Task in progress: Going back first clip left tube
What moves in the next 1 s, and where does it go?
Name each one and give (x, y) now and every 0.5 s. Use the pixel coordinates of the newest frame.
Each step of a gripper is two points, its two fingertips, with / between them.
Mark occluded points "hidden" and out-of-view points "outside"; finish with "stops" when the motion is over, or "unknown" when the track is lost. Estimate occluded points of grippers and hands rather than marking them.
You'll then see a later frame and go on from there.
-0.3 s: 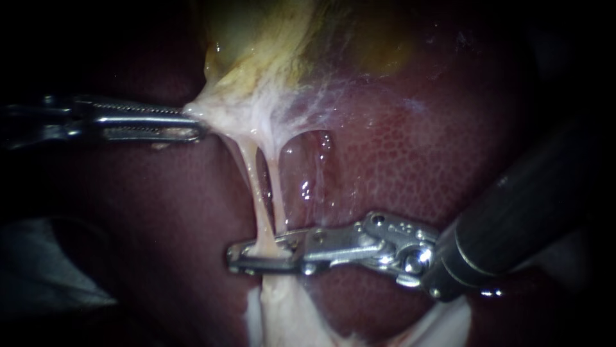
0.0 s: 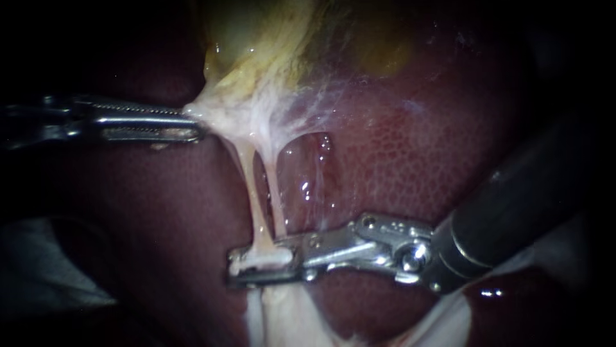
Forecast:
white surgical clip: (263, 258) (261, 238) (256, 241)
right gripper: (231, 254)/(231, 277) (267, 204)/(250, 254) (330, 186)/(329, 247)

